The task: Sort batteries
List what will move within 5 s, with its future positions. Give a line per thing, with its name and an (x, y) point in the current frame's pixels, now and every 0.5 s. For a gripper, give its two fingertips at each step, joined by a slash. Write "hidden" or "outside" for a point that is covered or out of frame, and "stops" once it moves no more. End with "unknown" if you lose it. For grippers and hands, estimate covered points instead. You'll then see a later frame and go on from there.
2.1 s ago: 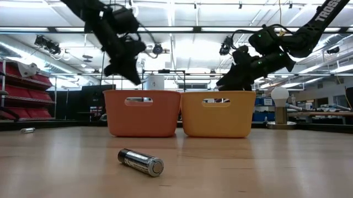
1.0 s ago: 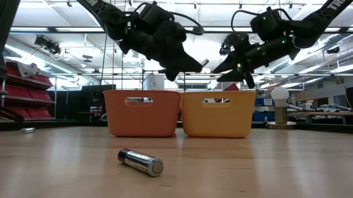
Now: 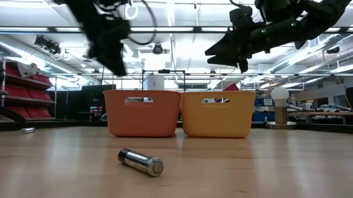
small silver battery: (28, 130) (28, 130) (25, 131) (27, 131) (51, 117) (108, 91) (172, 64) (200, 65) hidden hidden hidden
robot's left gripper: (124, 77)/(129, 76) (60, 111)/(68, 111) (30, 128)/(38, 129) (15, 137)/(21, 139) (38, 126)/(38, 126) (102, 66)/(102, 66) (170, 67)/(170, 67) (202, 73)/(202, 73) (207, 75)/(208, 72) (190, 42)/(188, 37) (180, 28)/(179, 19)
robot's right gripper: (205, 54)/(207, 61) (205, 55)/(207, 62) (205, 57)/(208, 63) (207, 61)/(209, 67) (207, 62)/(209, 67) (207, 57)/(211, 62) (222, 72)/(225, 73) (225, 77)/(228, 78) (224, 75)/(227, 78) (213, 37)/(211, 46) (190, 32)/(185, 44)

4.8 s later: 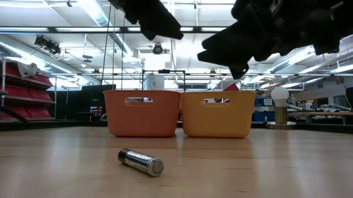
black and silver Energizer battery: (141, 162) (141, 162) (141, 162) (141, 162) (141, 162) (141, 162) (139, 159) (123, 155) (112, 155) (125, 125) (150, 73)
robot's left gripper: (183, 37)/(181, 30) (163, 28)/(162, 18) (110, 29)/(108, 12) (9, 16)/outside outside outside outside outside outside outside outside
robot's right gripper: (203, 45)/(200, 55) (162, 25)/(157, 39) (118, 107)/(123, 114) (123, 119)/(132, 129) (136, 133)/(146, 140) (137, 124)/(147, 129) outside/(142, 181) (150, 197)/(154, 189) (134, 176)/(143, 166) (133, 182)/(136, 176) (151, 120)/(151, 120)

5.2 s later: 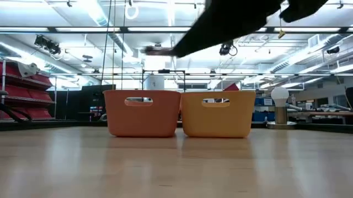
robot's left gripper: outside outside outside outside outside outside outside (172, 45)/(172, 45) (221, 55)/(221, 55) (216, 76)/(223, 72) (213, 69)/(216, 65)
robot's right gripper: (175, 52)/(175, 52) (223, 65)/(223, 65) (225, 93)/(227, 87) (215, 80)/(220, 75) (216, 71)/(221, 67) (216, 69)/(221, 66) (225, 35)/(229, 36) (262, 11)/(264, 14) (285, 64)/(288, 64) (290, 80)/(295, 80) (288, 89)/(289, 89)

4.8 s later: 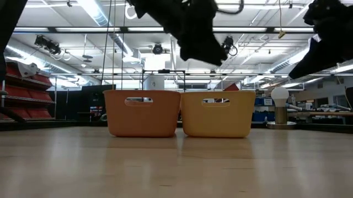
robot's left gripper: (224, 63)/(229, 57) (189, 64)/(191, 61) (152, 84)/(152, 82) (146, 63)/(146, 61) (129, 61)/(129, 59) (117, 41)/(117, 39) (113, 38)/(112, 36) (112, 31)/(111, 28) (106, 35)/(105, 33) (96, 39)/(95, 36) (94, 52)/(93, 50)
robot's right gripper: (292, 78)/(294, 78) (274, 99)/(274, 99) (256, 106)/(256, 106) (235, 112)/(235, 112) (234, 105)/(234, 105) (243, 41)/(243, 41) (269, 29)/(269, 29) (276, 19)/(276, 19) (278, 17)/(278, 17) (277, 23)/(277, 23) (275, 36)/(275, 36)

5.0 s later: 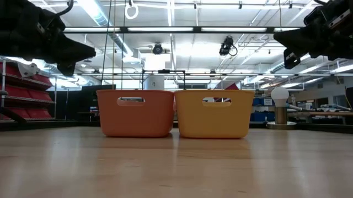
robot's left gripper: (94, 52)/(93, 50) (92, 60)/(91, 58) stops
robot's right gripper: (275, 36)/(275, 36) (276, 41)/(276, 41) (292, 22)/(292, 22) (290, 28)/(290, 28) (293, 13)/(293, 13) stops

